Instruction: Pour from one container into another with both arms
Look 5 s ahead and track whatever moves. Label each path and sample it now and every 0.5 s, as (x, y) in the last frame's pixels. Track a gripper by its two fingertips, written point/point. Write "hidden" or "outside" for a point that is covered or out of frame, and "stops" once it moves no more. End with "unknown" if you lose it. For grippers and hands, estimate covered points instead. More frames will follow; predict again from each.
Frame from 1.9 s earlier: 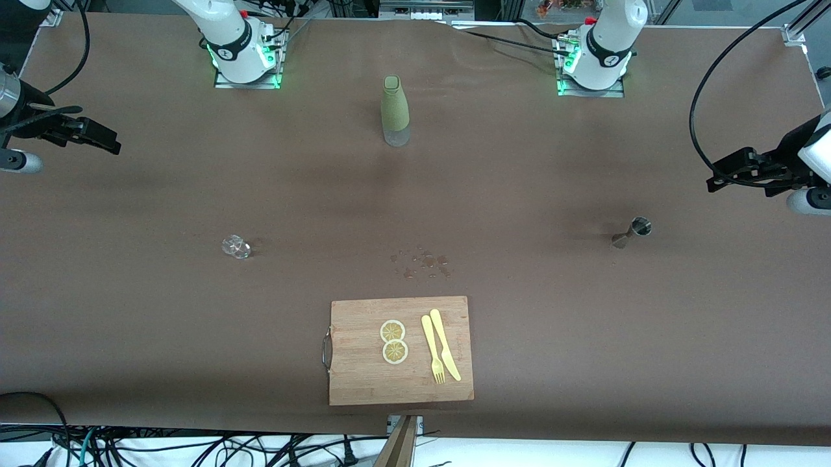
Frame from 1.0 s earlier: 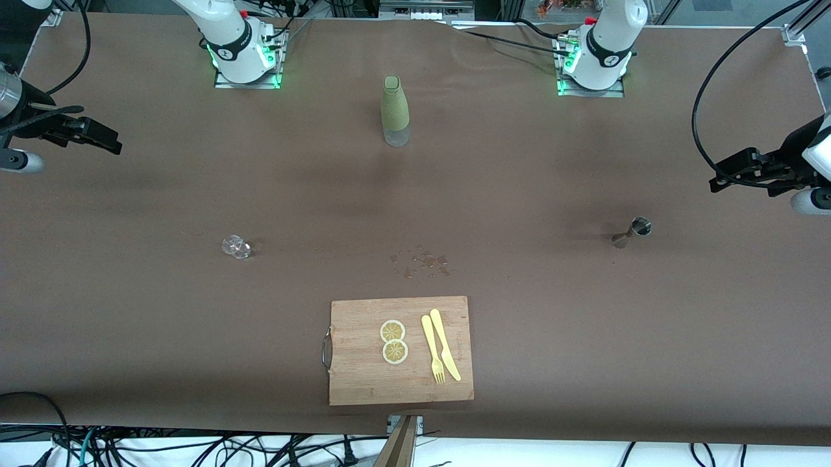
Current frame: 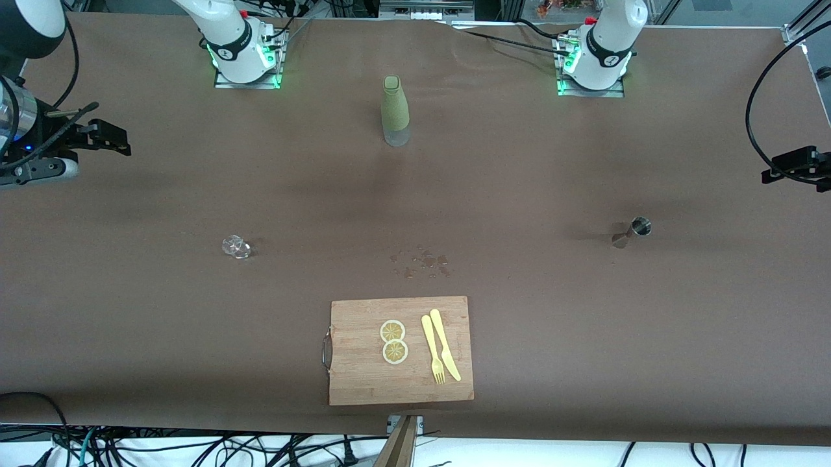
small clear glass: (236, 246) (236, 246) (236, 246) (236, 246) (236, 246) (236, 246) (236, 246) (236, 246) (238, 246) (240, 246) (255, 254)
robot's left gripper: (764, 178)/(815, 185) (791, 157)/(822, 184) (756, 176)/(764, 211) (706, 189)/(709, 225) (679, 202)/(686, 237) (649, 211)/(654, 244) (634, 215)/(636, 248) (628, 216)/(630, 249) (626, 220)/(627, 246) (625, 228)/(625, 237) (623, 231)/(623, 239)
robot's right gripper: (77, 159)/(126, 152) (73, 181)/(104, 153) (102, 212)/(115, 175) (141, 255)/(147, 217) (187, 272)/(191, 238) (223, 269)/(223, 236) (239, 264)/(237, 232) (250, 263)/(247, 233) (258, 252)/(257, 241) (259, 245)/(259, 240) (275, 252)/(274, 247)

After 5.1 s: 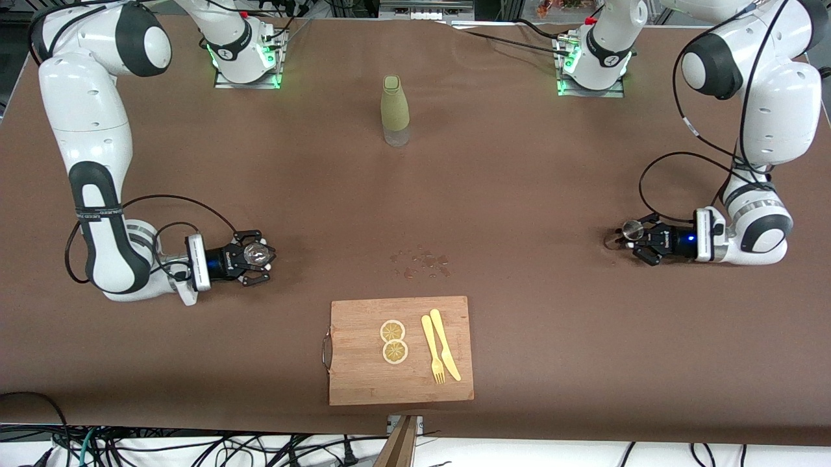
small clear glass: (258, 256) (295, 264) (331, 276) (369, 278) (389, 269) (405, 258) (416, 249) stops
metal jigger: (623, 236) (561, 251) (508, 264) (452, 252) (439, 249) (434, 248) stops
robot's left gripper: (615, 233)/(615, 241) (551, 248)/(550, 256) (504, 263)/(503, 272) (444, 250)/(443, 258) (426, 243)/(426, 252) stops
robot's right gripper: (281, 254)/(280, 249) (319, 262)/(318, 257) (351, 278)/(351, 272) (386, 285)/(387, 279) (414, 279)/(415, 274) (410, 268)/(412, 263) (422, 259)/(424, 254) (420, 259)/(421, 254) stops

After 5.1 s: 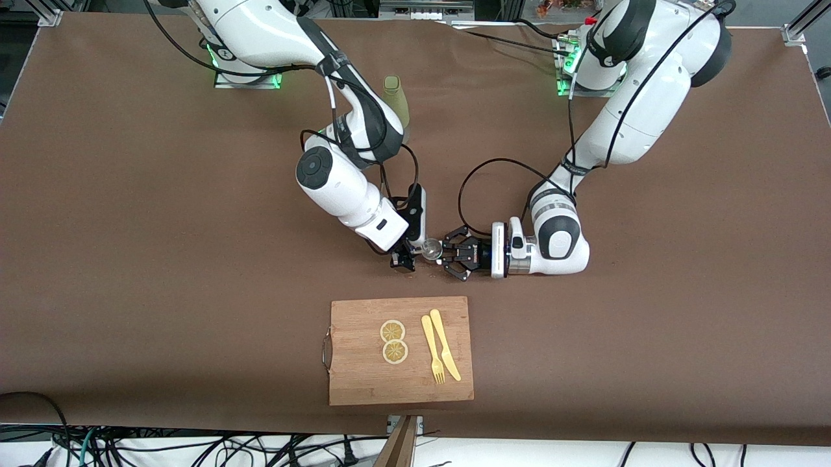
small clear glass: (421, 244) (421, 244) (421, 245) (422, 246) (419, 249) (406, 252) (346, 256) (287, 260) (239, 259) (229, 260) (239, 261)
metal jigger: (431, 252) (431, 252) (432, 253) (432, 253) (433, 254) (445, 256) (496, 260) (547, 264) (589, 256) (606, 248) (614, 243)
robot's left gripper: (426, 249)/(426, 258) (426, 250)/(426, 258) (427, 251)/(426, 259) (426, 251)/(426, 260) (426, 251)/(426, 259) (434, 257)/(434, 266) (475, 271)/(476, 280) (538, 265)/(538, 274) (583, 255)/(584, 263) (604, 247)/(605, 254) (606, 242)/(607, 250)
robot's right gripper: (417, 259)/(417, 253) (415, 259)/(415, 254) (414, 261)/(414, 256) (417, 259)/(418, 254) (418, 261)/(419, 256) (415, 264)/(418, 258) (380, 264)/(381, 258) (308, 266)/(308, 259) (261, 264)/(261, 258) (249, 264)/(249, 258) (263, 267)/(263, 262)

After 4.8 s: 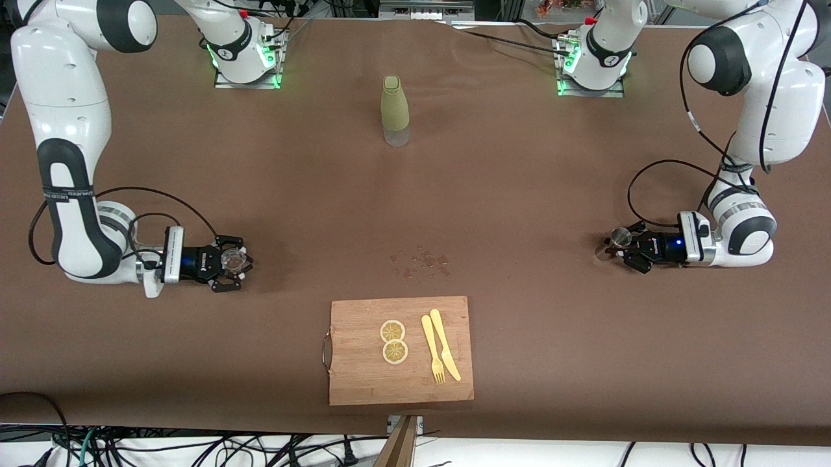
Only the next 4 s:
robot's left gripper: (605, 243)/(606, 251) (609, 241)/(610, 249) (630, 229)/(635, 259) (681, 215)/(681, 247) (724, 201)/(731, 222) (751, 190)/(784, 209) (791, 190)/outside (739, 195)/(791, 197) (721, 195)/(773, 197)
robot's right gripper: (257, 266)/(258, 261) (270, 266)/(270, 261) (266, 267)/(267, 257) (253, 279)/(256, 247) (219, 273)/(221, 239) (171, 254)/(172, 218) (114, 221)/(126, 187) (67, 181)/(106, 163) (73, 147)/(122, 153)

